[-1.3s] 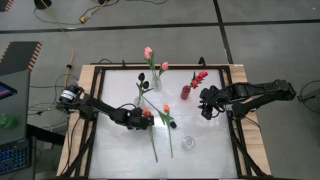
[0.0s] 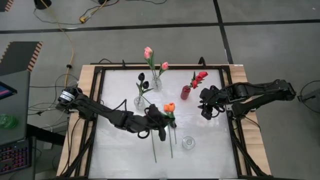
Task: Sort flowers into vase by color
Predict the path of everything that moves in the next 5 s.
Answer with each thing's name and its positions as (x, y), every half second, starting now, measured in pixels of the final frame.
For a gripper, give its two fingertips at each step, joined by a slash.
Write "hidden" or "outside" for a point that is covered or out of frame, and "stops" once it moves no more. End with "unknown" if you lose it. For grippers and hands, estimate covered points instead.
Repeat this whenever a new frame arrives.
orange tulip: (173, 120) (175, 122) (178, 123) (180, 125) (180, 125) (180, 128) (180, 130) stops
robot's left gripper: (175, 118)/(175, 118) (177, 116)/(177, 116) (181, 123)/(181, 123) (182, 124)/(182, 124) (182, 124)/(182, 124) (182, 124)/(182, 124) (182, 125)/(182, 128) (181, 125)/(182, 131) (175, 124)/(175, 133) (160, 124)/(163, 130) (149, 121)/(154, 125)

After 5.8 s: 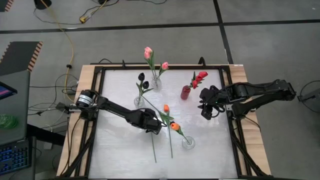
orange tulip: (151, 133) (146, 134) (147, 131) (154, 123) (163, 112) (169, 104) (171, 102) stops
robot's left gripper: (148, 122)/(153, 125) (150, 124)/(151, 124) (152, 124)/(152, 124) (159, 115)/(159, 115) (167, 109)/(167, 109) (172, 103)/(172, 103) (174, 100)/(174, 100) (175, 98)/(175, 98) (175, 98)/(175, 98) stops
robot's right gripper: (198, 107)/(200, 102) (198, 107)/(200, 102) (198, 107)/(200, 102) (193, 108)/(194, 103) (187, 106)/(187, 101) (182, 103)/(183, 97) (180, 100)/(180, 94) (172, 103)/(172, 97) (171, 105)/(172, 99) stops

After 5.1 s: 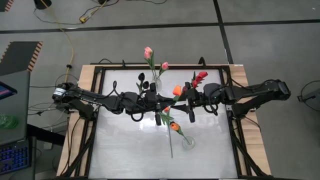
orange tulip: (171, 102) (180, 100) (188, 98) (197, 96) (198, 109) (198, 121) (195, 127) stops
robot's left gripper: (175, 101)/(175, 101) (175, 101)/(175, 101) (175, 100)/(176, 102) (174, 99)/(175, 107) stops
robot's right gripper: (171, 107)/(171, 101) (171, 105)/(171, 102) (174, 104)/(174, 103) (194, 100)/(194, 99) (204, 113)/(204, 112) (198, 124)/(197, 124) (194, 130)/(194, 129) stops

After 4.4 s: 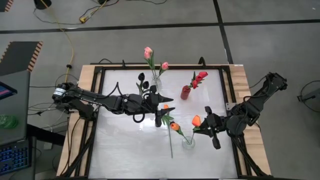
orange tulip: (194, 129) (194, 128) (194, 127) (190, 128) (185, 131) stops
robot's left gripper: (173, 100)/(175, 108) (173, 100)/(175, 108) (173, 100)/(175, 108) (173, 100)/(175, 108) (170, 104)/(171, 111) (164, 106)/(164, 113) (164, 111)/(164, 117) (164, 112)/(164, 118) (162, 114)/(163, 119) (163, 116)/(163, 117) (164, 114)/(164, 115)
robot's right gripper: (194, 132)/(194, 130) (194, 132)/(194, 130) (194, 130)/(193, 128) (194, 131)/(193, 124) (200, 132)/(200, 125) stops

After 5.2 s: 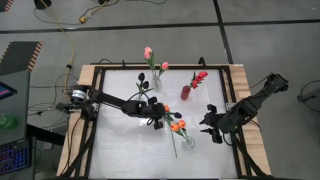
black tulip: (162, 113) (162, 110) (157, 105) (148, 102) (139, 98) (132, 91) (129, 85) (128, 83) (129, 84) (131, 87) (133, 93)
robot's left gripper: (164, 113)/(164, 114) (165, 109)/(165, 110) (160, 104)/(161, 104) (152, 102)/(153, 103) (140, 94)/(140, 95) (135, 92)/(135, 92) (130, 83)/(130, 84) (130, 82)/(131, 83) (128, 82)/(129, 82) (132, 85)/(133, 86) (134, 89)/(136, 91)

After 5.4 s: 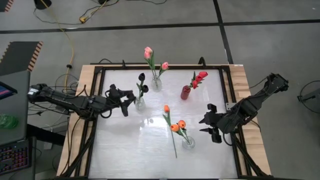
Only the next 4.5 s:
robot's left gripper: (133, 91)/(136, 97) (128, 94)/(130, 100) (127, 98)/(129, 103) (128, 99)/(130, 104) stops
robot's right gripper: (200, 130)/(200, 123) (195, 119)/(196, 113) (190, 113)/(193, 108) (182, 114)/(186, 110) (176, 114)/(180, 110) (172, 115)/(176, 112) (167, 118)/(171, 115) (166, 119)/(170, 115) (169, 117)/(170, 117) (166, 117)/(167, 117)

